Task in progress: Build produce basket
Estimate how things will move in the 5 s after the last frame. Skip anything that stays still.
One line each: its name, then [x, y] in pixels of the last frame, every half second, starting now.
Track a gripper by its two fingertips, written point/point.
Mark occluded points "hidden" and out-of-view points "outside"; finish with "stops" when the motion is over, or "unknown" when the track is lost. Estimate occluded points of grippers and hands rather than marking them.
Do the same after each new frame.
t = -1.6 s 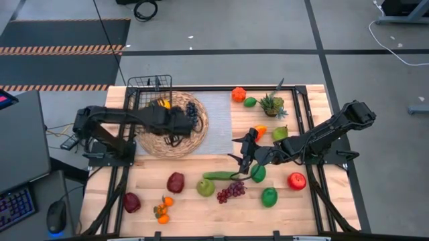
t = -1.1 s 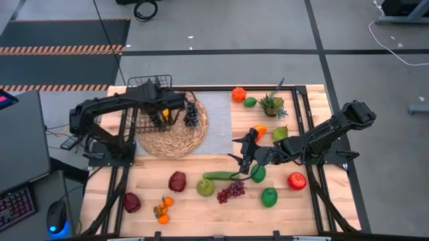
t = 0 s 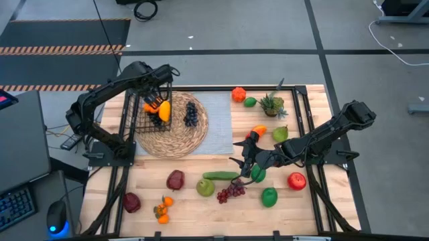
robot's left gripper: [139, 89]/[147, 96] [163, 95]/[171, 103] [183, 107]/[188, 115] [193, 126]/[196, 132] [203, 145]/[205, 150] [207, 146]/[209, 151] [205, 144]/[207, 149] [200, 142]/[202, 147] [196, 142]/[198, 147] stops
robot's right gripper: [230, 157]/[233, 144] [231, 157]/[235, 145] [232, 154]/[237, 141] [235, 151]/[241, 139] [235, 150]/[241, 138] [232, 161]/[235, 148] [217, 178]/[218, 164] [208, 189]/[207, 177] [205, 188]/[204, 176] [202, 184]/[202, 175] [201, 186]/[201, 179]

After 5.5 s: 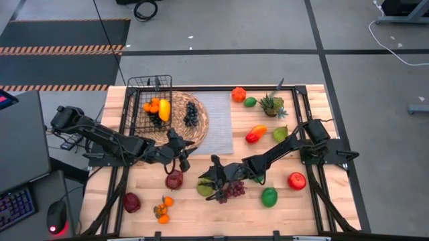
green pear: [206, 187] [205, 186] [194, 169] [184, 138] [175, 113] [174, 104] [174, 103] [167, 107] [159, 106] [162, 109] [161, 119]
robot's left gripper: [195, 143]/[197, 147] [193, 142]/[195, 147] [185, 144]/[187, 149] [178, 147]/[179, 152] [178, 138]/[180, 144] [181, 129]/[183, 135] [180, 121]/[183, 126] [173, 108]/[177, 113] [168, 106]/[172, 110] [169, 111]/[173, 115] [168, 115]/[172, 120]
robot's right gripper: [199, 184]/[199, 178] [199, 178]/[199, 177] [188, 164]/[188, 163] [178, 132]/[178, 132] [173, 101]/[173, 101] [174, 93]/[174, 92] [174, 93]/[174, 93] [166, 98]/[166, 97] [158, 97]/[158, 96] [159, 97]/[160, 93] [173, 94]/[175, 87]

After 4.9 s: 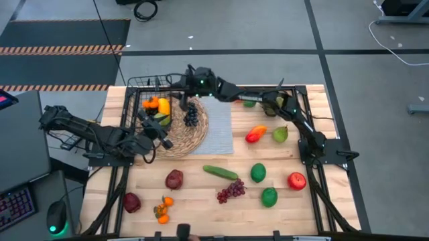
robot's left gripper: [169, 115]/[173, 119] [169, 118]/[173, 122] [170, 120]/[173, 124] [170, 120]/[173, 124] [178, 117]/[181, 121] [193, 117]/[195, 121] [194, 115]/[194, 123] [195, 113]/[195, 128] [193, 112]/[194, 126] [192, 112]/[192, 123] [190, 108]/[190, 111]
robot's right gripper: [168, 94]/[170, 87] [193, 108]/[194, 101] [197, 127]/[198, 121] [194, 125]/[196, 118] [205, 116]/[207, 109] [220, 108]/[223, 102] [221, 112]/[224, 105] stops

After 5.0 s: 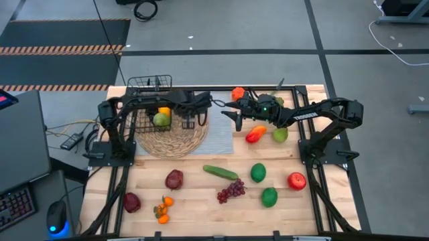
black grape bunch: hidden hidden [157, 80] [156, 89] [154, 94] stops
robot's left gripper: [190, 108]/[190, 111] [176, 84]/[177, 87] [160, 73]/[161, 75] [155, 66]/[161, 74] [168, 83]/[175, 92] [175, 110]/[182, 119] [166, 155]/[174, 163] [155, 188]/[166, 192] [160, 209]/[172, 212] [154, 210]/[166, 213] [157, 207]/[166, 209]
robot's right gripper: [222, 112]/[224, 105] [223, 115]/[225, 108] [222, 117]/[224, 110] [222, 119]/[224, 112] [222, 119]/[224, 113] [224, 121]/[226, 114] [232, 130]/[233, 124] [238, 153]/[237, 146] [240, 164]/[238, 157] [244, 173]/[241, 166] [245, 176]/[242, 168]

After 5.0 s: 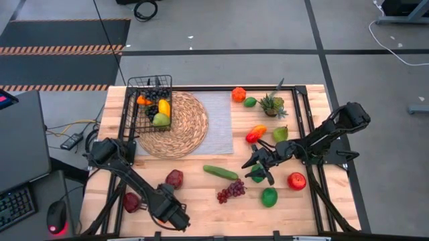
tangerine cluster with leaves: [163, 210] [163, 206] [163, 193] [160, 160] [150, 119] [142, 116] [143, 118] stops
robot's left gripper: [157, 207]/[166, 209] [161, 207]/[162, 207] [167, 189]/[168, 190] [161, 153]/[161, 153] [152, 110]/[153, 110] [141, 97]/[148, 99] [154, 111]/[163, 116] [164, 139]/[173, 146] [167, 159]/[179, 170] [167, 162]/[179, 173] [165, 167]/[177, 177]
robot's right gripper: [245, 176]/[242, 168] [245, 176]/[242, 169] [245, 176]/[242, 169] [247, 181]/[244, 174] [242, 175]/[239, 167] [236, 158]/[235, 150] [235, 149]/[235, 141] [235, 148]/[235, 141] [236, 156]/[235, 149] stops

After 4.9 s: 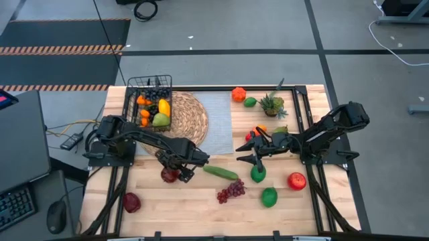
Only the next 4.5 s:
dark red apple: [170, 173] [170, 174] [170, 173] [179, 153] [184, 124] [176, 99] [162, 83] [151, 74] [153, 76] [155, 78]
robot's left gripper: [166, 167]/[177, 177] [165, 168]/[176, 178] [166, 167]/[176, 177] [170, 149]/[180, 158] [183, 115]/[194, 123] [174, 94]/[185, 101] [155, 77]/[168, 82] [144, 71]/[158, 73] [147, 73]/[160, 76] [149, 73]/[163, 78]
robot's right gripper: [237, 158]/[235, 151] [236, 158]/[235, 151] [236, 158]/[235, 151] [237, 159]/[236, 151] [237, 161]/[236, 153] [239, 166]/[237, 159] [239, 167]/[237, 159] [240, 166]/[238, 159] [239, 163]/[238, 156] [239, 163]/[238, 155]

